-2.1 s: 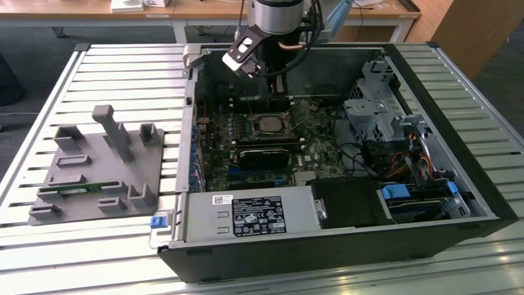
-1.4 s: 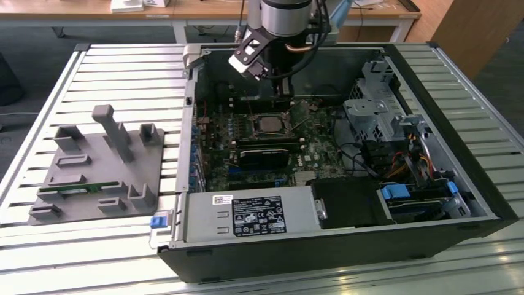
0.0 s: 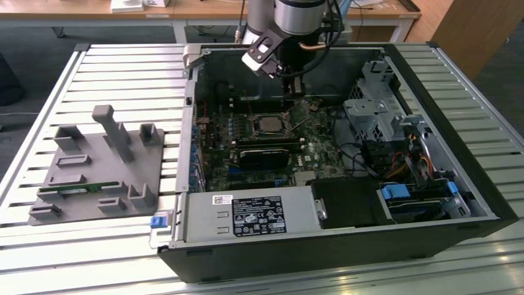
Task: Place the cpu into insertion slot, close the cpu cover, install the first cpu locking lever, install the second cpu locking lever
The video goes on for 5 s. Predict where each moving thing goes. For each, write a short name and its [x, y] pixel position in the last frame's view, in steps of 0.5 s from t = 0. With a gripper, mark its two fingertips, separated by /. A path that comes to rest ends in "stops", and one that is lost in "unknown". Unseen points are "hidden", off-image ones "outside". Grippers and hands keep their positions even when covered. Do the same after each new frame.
gripper: [287, 110]/[287, 110] [292, 110]/[292, 109] [296, 110]/[296, 109] [300, 109]/[300, 109] [304, 109]/[304, 109] [306, 109]/[306, 109] [308, 110]/[308, 109] [311, 109]/[311, 109] [313, 109]/[313, 109] stops

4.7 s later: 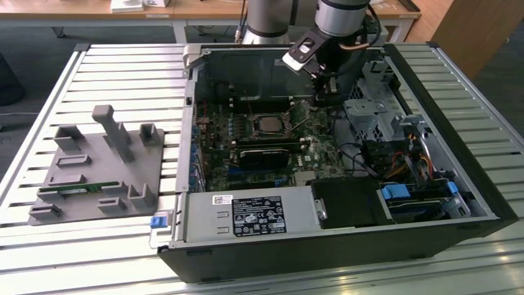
metal cpu socket cover: [299, 115] [299, 115] [299, 115] [299, 115] [297, 114] [295, 113] [293, 113] [290, 112] [288, 112] [281, 116] [270, 123]
gripper: [316, 110]/[316, 109] [316, 111]/[316, 111] [315, 112]/[315, 112] [315, 113]/[315, 113] [312, 113]/[312, 113] [308, 114]/[308, 113] [304, 114]/[304, 114] [300, 114]/[300, 114] [297, 115]/[297, 114] [294, 115]/[294, 115] [291, 115]/[291, 115]

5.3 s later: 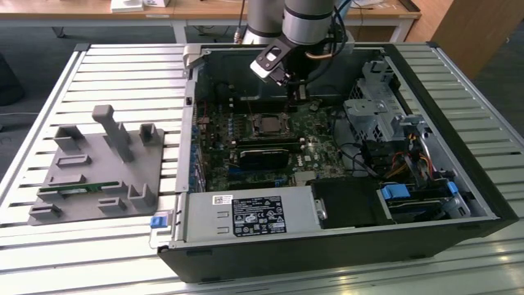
gripper: [290, 115]/[290, 115] [289, 116]/[289, 116] [287, 118]/[287, 118] [283, 119]/[283, 119] [281, 119]/[281, 119] [280, 120]/[280, 120] [275, 121]/[274, 120] [271, 122]/[271, 122] [270, 124]/[270, 124] [265, 125]/[265, 125] [263, 126]/[263, 126]

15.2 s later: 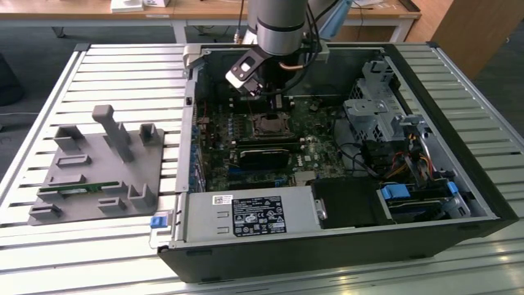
gripper: [271, 122]/[271, 122] [271, 122]/[271, 122] [271, 121]/[271, 120] [271, 119]/[271, 119] [271, 118]/[271, 118] [271, 118]/[271, 117] [272, 117]/[272, 117] [272, 116]/[272, 116] [272, 116]/[272, 116] [272, 114]/[272, 114] [272, 110]/[272, 110]

